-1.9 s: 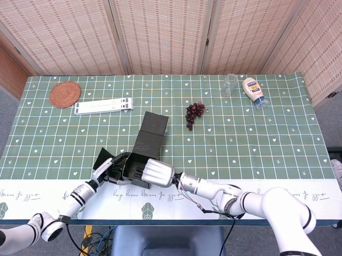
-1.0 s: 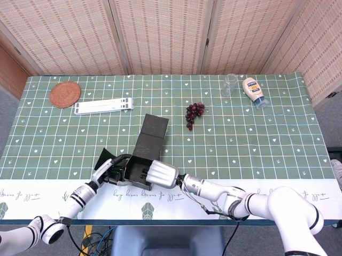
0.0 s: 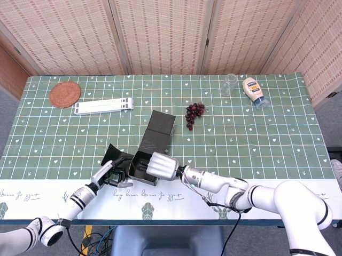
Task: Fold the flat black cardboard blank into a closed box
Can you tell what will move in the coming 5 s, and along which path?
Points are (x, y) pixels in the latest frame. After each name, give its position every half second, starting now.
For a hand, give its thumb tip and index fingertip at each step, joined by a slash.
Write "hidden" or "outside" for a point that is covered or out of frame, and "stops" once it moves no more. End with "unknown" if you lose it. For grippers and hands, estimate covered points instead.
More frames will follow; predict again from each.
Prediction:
black cardboard box: (144, 155) (144, 154) (144, 153) (140, 151) (137, 150) (137, 150) (136, 149) (139, 140) (146, 138) (144, 147) (144, 149)
left robot hand: (133, 185)/(126, 158) (127, 180)/(128, 153) (120, 177)/(121, 148) (115, 177)/(117, 148) (115, 177)/(116, 148) (114, 178)/(116, 149) (108, 176)/(108, 147) (96, 169)/(91, 138) (93, 165)/(85, 132) (106, 167)/(103, 129) (116, 168)/(114, 131)
right robot hand: (156, 178)/(138, 168) (168, 178)/(146, 157) (175, 182)/(161, 151) (167, 177)/(157, 143) (160, 176)/(156, 143) (157, 179)/(159, 147) (150, 176)/(154, 144) (151, 170)/(160, 143) (157, 171)/(169, 143) (156, 180)/(166, 151) (154, 183)/(163, 153)

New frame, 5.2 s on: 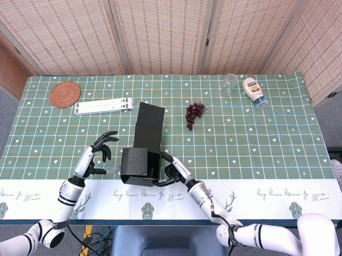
black cardboard box: (144, 149) (143, 152) (143, 154) (144, 154) (144, 154) (144, 155) (143, 156) (142, 157) (143, 155) (144, 151) (143, 151)
left robot hand: (120, 168)/(118, 132) (125, 175)/(127, 148) (128, 180)/(133, 159) (129, 180)/(137, 164) (130, 181)/(138, 168) (130, 181)/(138, 170) (129, 182)/(138, 171) (128, 182)/(136, 172) (126, 184)/(138, 163) (119, 180)/(127, 151) (114, 178)/(116, 145)
right robot hand: (153, 183)/(161, 153) (152, 185)/(158, 157) (152, 186)/(157, 158) (153, 187)/(158, 158) (153, 188)/(158, 159) (153, 189)/(157, 160) (153, 191)/(156, 161) (152, 191)/(156, 162) (154, 189)/(157, 160) (155, 185)/(159, 156) (157, 186)/(157, 154)

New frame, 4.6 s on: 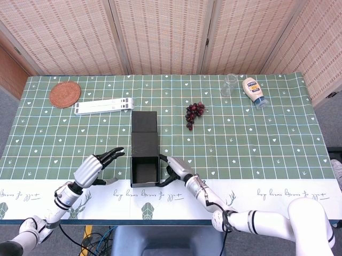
black cardboard box: (145, 150) (142, 151) (141, 151) (141, 151) (143, 150) (145, 147) (145, 147) (145, 147) (145, 145) (144, 141) (151, 150)
left robot hand: (118, 179)/(124, 148) (113, 177)/(114, 144) (113, 178)/(112, 143) (126, 186)/(124, 147) (139, 186)/(137, 148) (131, 184)/(128, 148) (132, 187)/(126, 153) (141, 183)/(132, 151) (143, 180)/(132, 149) (142, 178)/(130, 148) (144, 191)/(136, 156)
right robot hand: (156, 185)/(159, 155) (158, 186)/(157, 153) (170, 176)/(169, 140) (189, 155)/(193, 115) (195, 153)/(202, 114) (195, 153)/(201, 115) (195, 155)/(200, 116) (197, 154)/(204, 115) (198, 154)/(205, 116) (191, 157)/(199, 123) (167, 158)/(175, 126)

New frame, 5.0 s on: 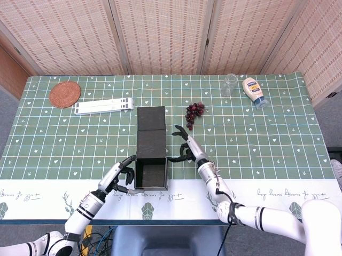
black cardboard box: (151, 150) (155, 161) (158, 168) (156, 164) (152, 160) (149, 159) (150, 161) (151, 162) (151, 162) (150, 160) (148, 157)
left robot hand: (144, 191)/(136, 156) (147, 193)/(141, 159) (150, 188)/(144, 156) (150, 179)/(144, 149) (145, 174)/(140, 144) (141, 173)/(134, 143) (141, 175)/(134, 142) (136, 175)/(129, 140) (125, 168)/(114, 135) (114, 162)/(101, 130) (109, 159)/(94, 128)
right robot hand: (167, 158)/(175, 126) (162, 145)/(163, 113) (148, 146)/(151, 112) (142, 154)/(143, 117) (145, 161)/(139, 123) (150, 164)/(137, 133) (154, 166)/(137, 140) (157, 169)/(139, 145) (159, 173)/(141, 149) (159, 174)/(141, 152) (159, 173)/(142, 153)

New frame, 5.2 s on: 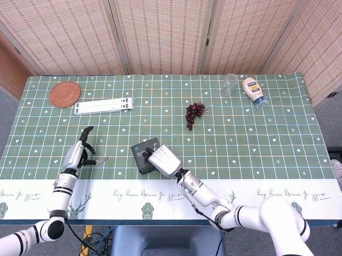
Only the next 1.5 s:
left robot hand: (108, 158)/(93, 127) (106, 157)/(91, 126) (95, 159)/(81, 125) (81, 162)/(68, 126)
right robot hand: (159, 172)/(143, 154) (161, 169)/(145, 151) (185, 160)/(172, 142) (216, 154)/(208, 134)

